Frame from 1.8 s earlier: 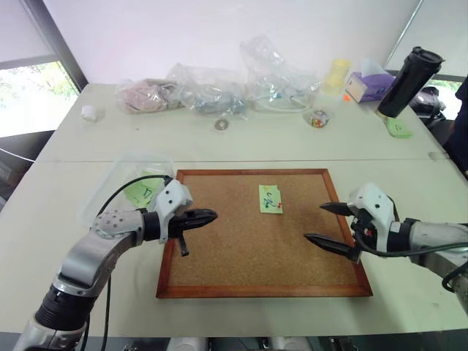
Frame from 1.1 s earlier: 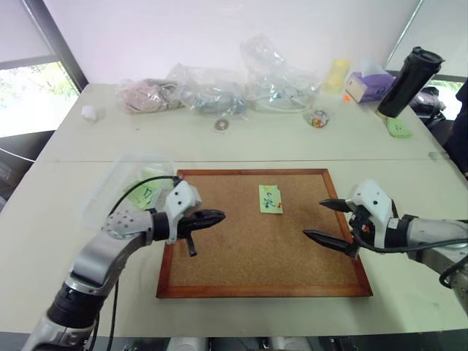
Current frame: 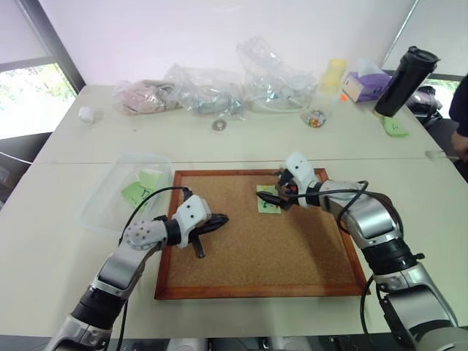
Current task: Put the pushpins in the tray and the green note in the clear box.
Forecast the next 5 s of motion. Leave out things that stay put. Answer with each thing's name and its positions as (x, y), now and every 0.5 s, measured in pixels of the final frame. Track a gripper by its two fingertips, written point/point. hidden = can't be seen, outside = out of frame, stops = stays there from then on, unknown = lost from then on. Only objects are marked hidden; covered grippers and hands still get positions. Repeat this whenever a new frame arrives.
yellow pushpin: (267, 189) (272, 180) (315, 179) (378, 195) hidden hidden hidden hidden (363, 214) stops
red pushpin: (277, 206) (277, 206) (277, 207) (276, 208) (277, 209) (278, 209) (278, 209) (279, 209) (315, 189) (369, 194) hidden
right gripper: (257, 193)/(273, 173) (267, 182)/(274, 174) (313, 179)/(315, 176) (369, 196)/(374, 193) (336, 201)/(346, 190) (303, 205)/(319, 188) (276, 213)/(292, 195) (271, 212)/(279, 204) (311, 188)/(314, 186) (366, 193)/(369, 192) (370, 205)/(396, 202)

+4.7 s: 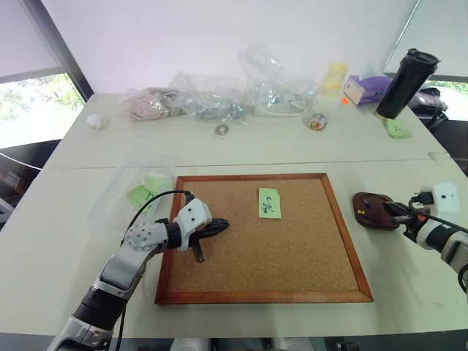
green paper note: (270, 203) (271, 203) (271, 203) (271, 203) (271, 203) (271, 203) (272, 201) (272, 187) (265, 193) (260, 198) (255, 199)
dark pushpin: (265, 211) (266, 211) (268, 211) (268, 211) (268, 211) (267, 211) (269, 208) (269, 196) (264, 203) (262, 203) (281, 181)
left gripper: (229, 224)/(227, 222) (230, 224)/(228, 222) (230, 224)/(229, 221) (231, 224)/(230, 221) (231, 224)/(230, 221) (230, 224)/(229, 222) (231, 224)/(230, 222) (234, 220)/(231, 218) (252, 193)/(240, 188) (265, 178)/(248, 172) (258, 184)/(248, 180)
right gripper: (383, 204)/(386, 203) (366, 206)/(398, 202) (357, 210)/(381, 205) (309, 204)/(330, 190) (261, 218)/(279, 200) (263, 212)/(267, 207) (266, 209)/(268, 206) (266, 196)/(268, 193) (261, 204)/(263, 199) (259, 205)/(261, 200) (278, 182)/(280, 178)

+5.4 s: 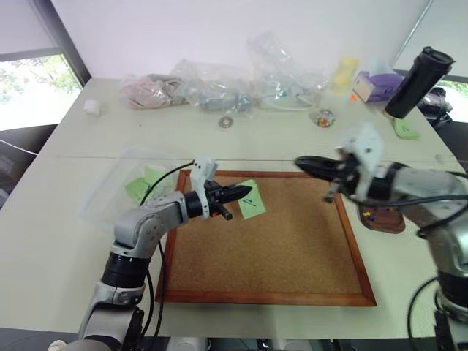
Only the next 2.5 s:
green paper note: (250, 200) (248, 201) (247, 207) (229, 166) (169, 159) (136, 170)
dark pushpin: (298, 162) (352, 181) (383, 204) hidden hidden hidden
left gripper: (252, 189)/(249, 187) (250, 190)/(247, 188) (250, 196)/(247, 193) (228, 154)/(224, 153) (167, 149)/(163, 149) (135, 161)/(125, 159)
right gripper: (295, 162)/(297, 159) (340, 180)/(354, 175) (361, 202)/(388, 194) (312, 210)/(327, 186) (276, 213)/(283, 181) (270, 214)/(275, 181)

